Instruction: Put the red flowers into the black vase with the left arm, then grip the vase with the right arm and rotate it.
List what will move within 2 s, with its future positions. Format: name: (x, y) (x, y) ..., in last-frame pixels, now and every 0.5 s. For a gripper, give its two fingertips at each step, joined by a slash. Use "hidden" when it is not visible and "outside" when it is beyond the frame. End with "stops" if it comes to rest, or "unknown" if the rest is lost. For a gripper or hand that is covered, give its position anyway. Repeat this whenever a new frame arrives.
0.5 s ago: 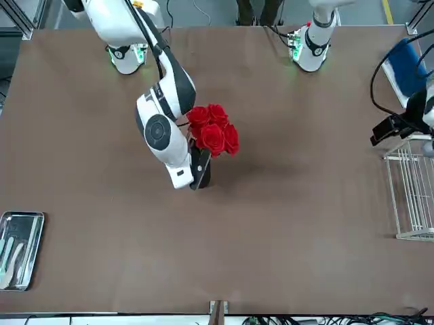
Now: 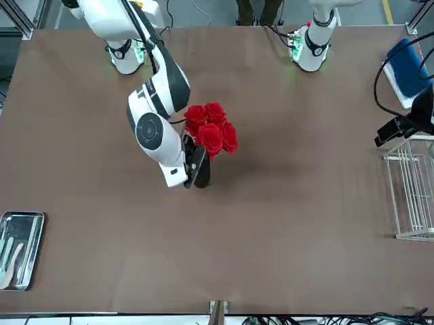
red rose bouquet: (210, 132) (205, 138) stops
left gripper: (202, 154)/(191, 181) (193, 159)/(182, 187) (180, 163)/(166, 191) (143, 173)/(122, 197) (79, 193)/(50, 205)

